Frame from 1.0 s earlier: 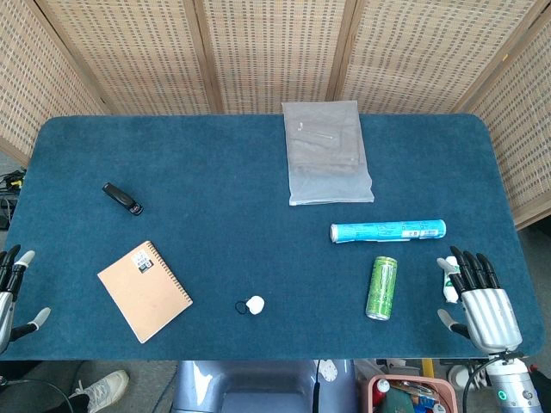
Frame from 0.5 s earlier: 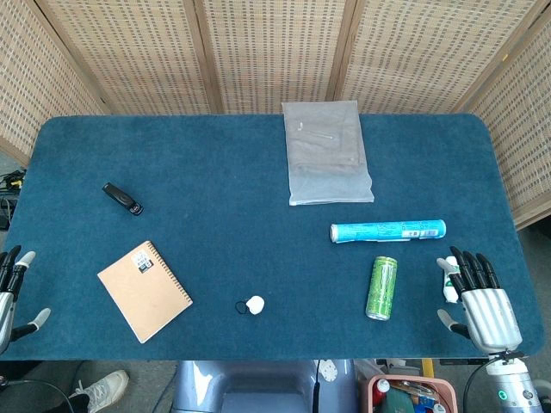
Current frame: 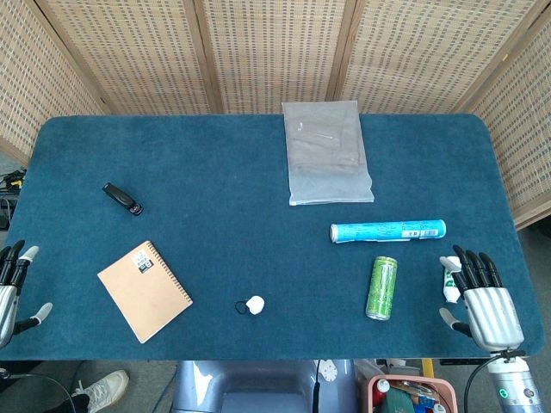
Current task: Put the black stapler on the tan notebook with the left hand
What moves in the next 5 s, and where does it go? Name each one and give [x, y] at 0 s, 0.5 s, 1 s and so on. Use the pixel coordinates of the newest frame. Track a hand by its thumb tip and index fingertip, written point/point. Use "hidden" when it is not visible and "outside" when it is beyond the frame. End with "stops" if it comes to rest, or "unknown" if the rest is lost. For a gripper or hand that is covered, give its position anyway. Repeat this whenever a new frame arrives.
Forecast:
black stapler: [122, 199] [122, 199] [122, 199] [122, 199] [122, 199] [123, 199] [124, 196] [131, 205] [126, 256] [131, 272] [141, 285]
left hand: [50, 305]/[37, 248] [65, 256]/[69, 205] [76, 219]/[87, 177] [96, 213]/[108, 179] [112, 212]/[124, 182] [120, 210]/[131, 190] [121, 207]/[132, 189] [128, 214]/[139, 198] [119, 266]/[135, 248] [124, 282]/[141, 262] [138, 294]/[157, 275]
right hand: [441, 310]/[441, 258] [449, 304]/[452, 252] [462, 297]/[469, 247] [468, 296]/[477, 246] [471, 295]/[481, 246] [470, 294]/[480, 245] [470, 294]/[480, 244] [467, 295]/[477, 245] stops

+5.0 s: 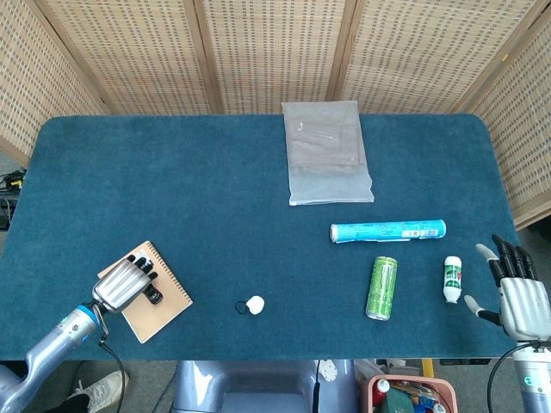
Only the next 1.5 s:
left hand: [138, 294]/[157, 275] [138, 296]/[158, 274] [124, 299]/[155, 259] [88, 302]/[90, 244]

